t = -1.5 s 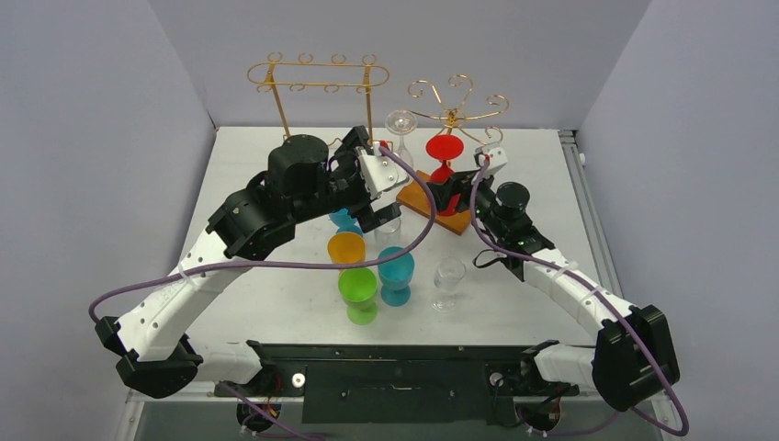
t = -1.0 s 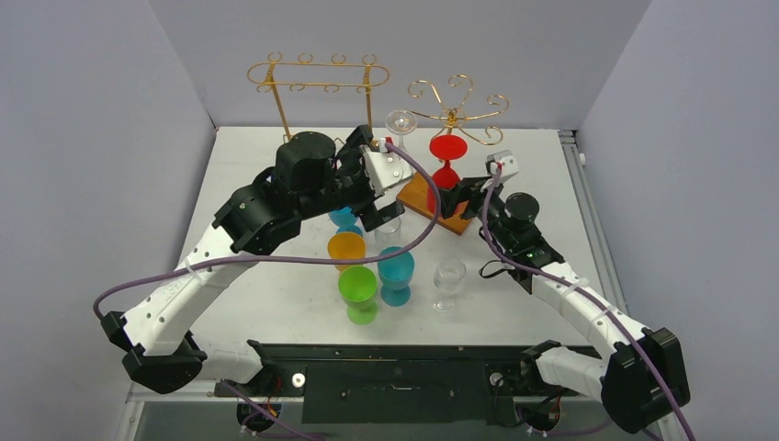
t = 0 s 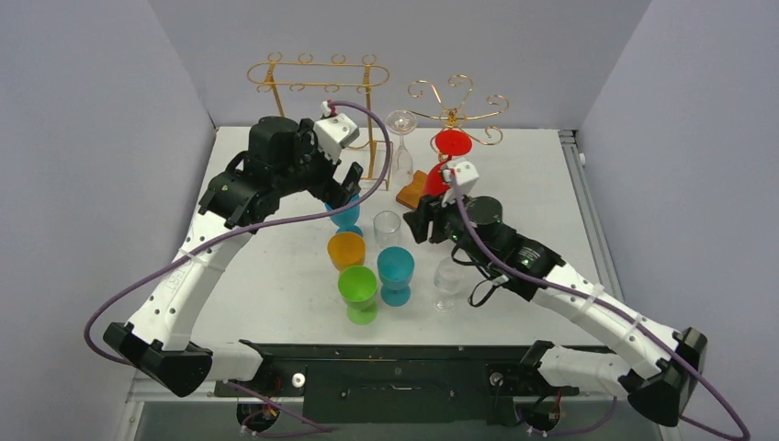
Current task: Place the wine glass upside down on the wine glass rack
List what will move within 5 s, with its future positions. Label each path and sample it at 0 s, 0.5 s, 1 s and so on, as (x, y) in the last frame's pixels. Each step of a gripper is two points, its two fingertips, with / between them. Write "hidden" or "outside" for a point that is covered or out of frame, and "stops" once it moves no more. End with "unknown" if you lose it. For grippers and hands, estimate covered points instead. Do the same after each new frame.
short clear wine glass: (387, 230) (387, 230) (387, 230) (387, 230) (387, 230) (387, 226) (386, 213) (385, 200) (374, 177) (371, 168) (371, 168)
robot's left gripper: (329, 160)/(360, 189) (302, 180)/(336, 198) (294, 179)/(330, 195) (296, 179)/(331, 195) (299, 180)/(333, 195) (300, 180)/(334, 196) (304, 176)/(337, 195) (316, 179)/(346, 198) (337, 180)/(356, 193) (353, 172)/(354, 174) (344, 152)/(345, 155)
robot's right gripper: (405, 214)/(425, 206) (373, 228)/(390, 218) (372, 238)/(387, 228) (370, 234)/(384, 224) (374, 234)/(385, 227) (375, 232)/(378, 229) (377, 219)/(381, 216) (382, 195)/(386, 193) (369, 173)/(373, 171) (362, 171)/(366, 168) (382, 189)/(396, 176)

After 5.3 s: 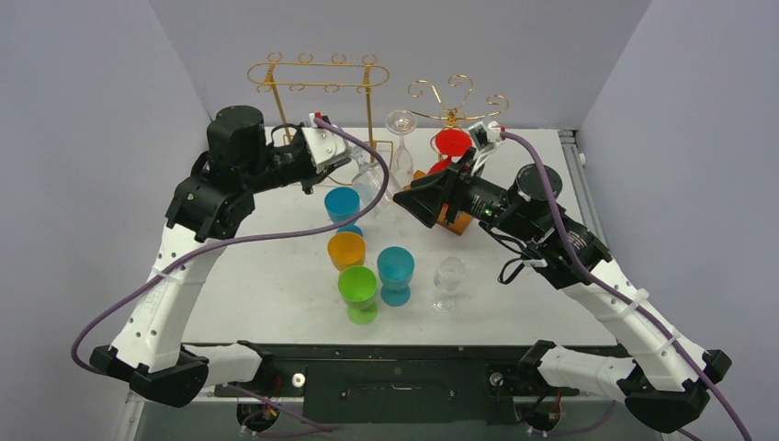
short clear wine glass: (370, 180) (377, 203) (376, 202) (377, 200) (399, 173) (446, 149) (505, 141) (521, 141) (505, 142) (495, 137) (484, 135)
robot's left gripper: (349, 155)/(350, 158) (358, 178)/(358, 182) (361, 176)/(361, 180) (362, 175)/(363, 179) (355, 139)/(367, 178) (332, 104)/(364, 157) (339, 117)/(372, 168) (358, 134)/(386, 183) (359, 142)/(384, 192) stops
robot's right gripper: (394, 195)/(409, 183) (380, 211)/(397, 189) (374, 234)/(383, 204) (366, 235)/(372, 206) (380, 214)/(390, 190) (453, 134)/(479, 120) (519, 134)/(549, 134) (506, 154)/(533, 150) (490, 156)/(513, 148) (485, 150)/(508, 141) (471, 155)/(493, 142)

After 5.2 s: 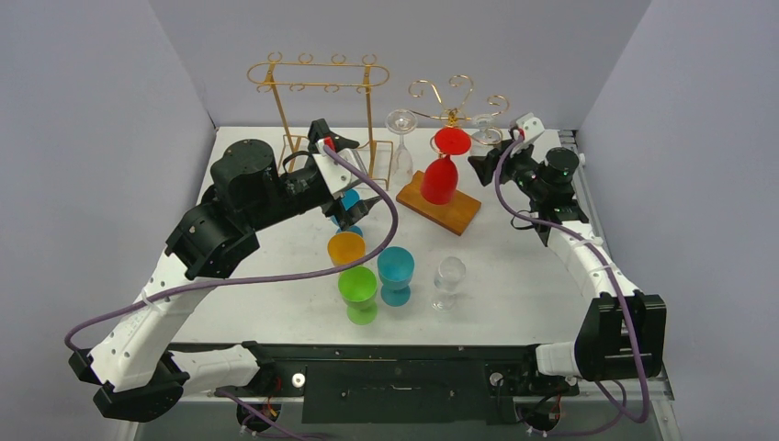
short clear wine glass: (484, 136) (482, 143) (484, 145) (490, 147) (495, 149) (494, 149) (490, 148) stops
robot's left gripper: (359, 145)/(383, 195) (359, 145)/(384, 195) (359, 145)/(384, 195) (359, 146)/(384, 194) (361, 151)/(385, 198) (361, 151)/(385, 198) (361, 151)/(385, 198) (363, 153)/(387, 200) (366, 158)/(390, 204) (365, 163)/(388, 208) (363, 165)/(385, 210)
robot's right gripper: (471, 157)/(493, 143) (471, 160)/(493, 147) (471, 162)/(493, 149) (476, 164)/(498, 151) (481, 164)/(504, 154) (482, 164)/(507, 153) (480, 168)/(505, 157) (495, 125)/(519, 110) (464, 76)/(488, 61) (452, 104)/(470, 88) (439, 122)/(452, 108)

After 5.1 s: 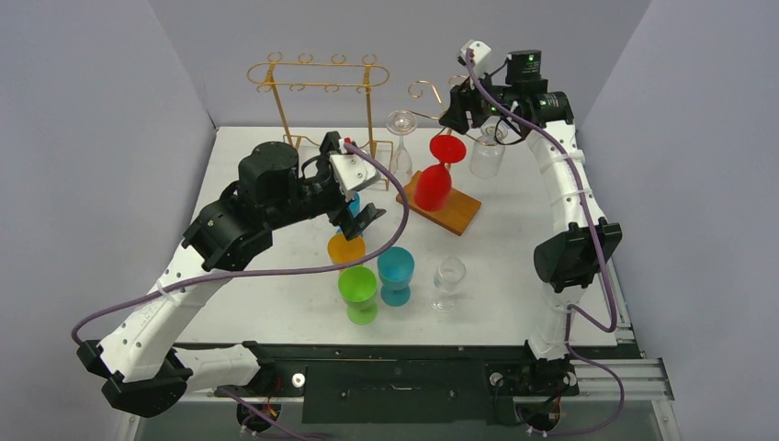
short clear wine glass: (488, 154) (487, 152) (484, 155) (478, 159) stops
red wine glass: (438, 174) (445, 171) (442, 169) (433, 167) (428, 163) stops
tall clear flute glass: (402, 147) (403, 147) (402, 144) (401, 139) (405, 134) (409, 132) (412, 131) stops
robot's right gripper: (439, 122)/(451, 108) (442, 117)/(447, 112) (444, 116)/(449, 111) (440, 116)/(447, 112) (446, 114)/(454, 111) (453, 115)/(463, 113) (453, 94)/(475, 90) (450, 113)/(473, 104) (447, 120)/(468, 110) (445, 117)/(463, 110) (447, 113)/(463, 109)

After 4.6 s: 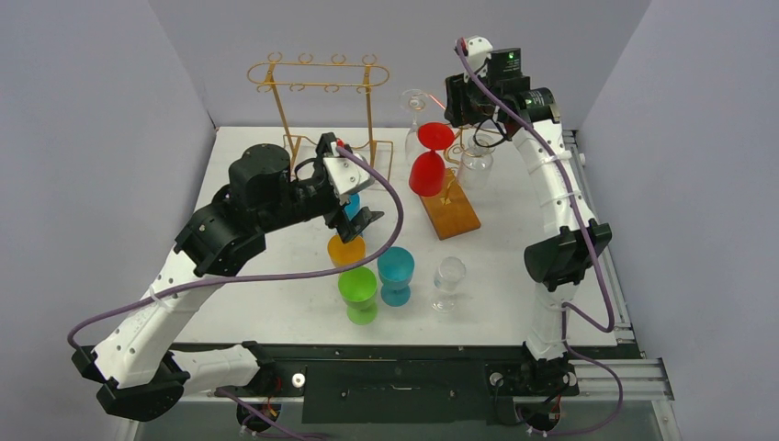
tall clear flute glass: (415, 129) (415, 129) (416, 129) (418, 128) (419, 128) (419, 128) (420, 128) (425, 125) (429, 124) (433, 123) hidden
robot's left gripper: (362, 166)/(384, 212) (354, 161)/(378, 209) (350, 162)/(374, 211) (349, 163)/(374, 212) (360, 165)/(384, 211) (360, 165)/(384, 211) (379, 156)/(403, 196) (399, 134)/(425, 169) (393, 126)/(421, 158) (440, 82)/(460, 102) (453, 111)/(471, 130)
robot's right gripper: (445, 116)/(463, 110) (447, 113)/(463, 109) (451, 110)/(463, 109) (459, 114)/(479, 111) (456, 113)/(480, 106) (470, 121)/(492, 114) (500, 108)/(523, 107) (511, 118)/(525, 121) (512, 121)/(520, 125) stops

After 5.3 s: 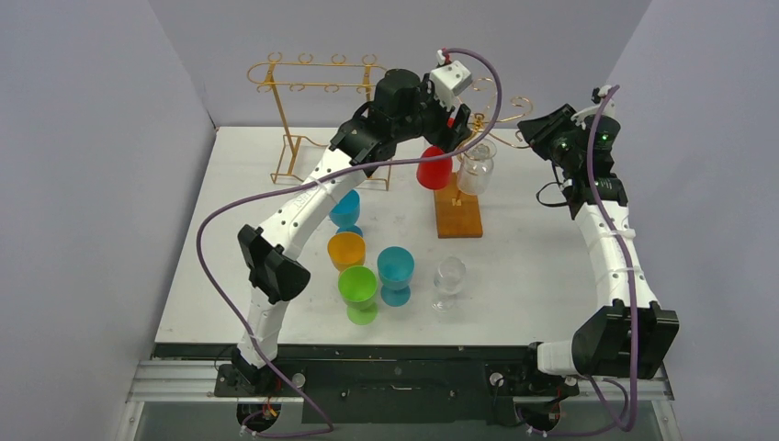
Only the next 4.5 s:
short clear wine glass: (476, 168) (476, 170) (476, 171) (476, 171) (476, 171) (476, 170) (475, 170) (466, 165) (457, 162) (431, 157)
red wine glass: (438, 154) (443, 151) (444, 151) (444, 151) (444, 151) (444, 151) (443, 150) (438, 146) (432, 141) (416, 131)
robot's left gripper: (452, 114)/(471, 132) (435, 106)/(457, 128) (385, 93)/(414, 119) (368, 111)/(397, 136) (364, 114)/(393, 139) (359, 116)/(389, 141) stops
robot's right gripper: (519, 126)/(523, 130) (526, 133)/(534, 141) (531, 107)/(557, 117) (486, 118)/(512, 113) (491, 123)/(517, 110) (482, 132)/(506, 121) (478, 135)/(501, 124) (478, 133)/(495, 125) (473, 128)/(491, 124) (474, 122)/(479, 121)

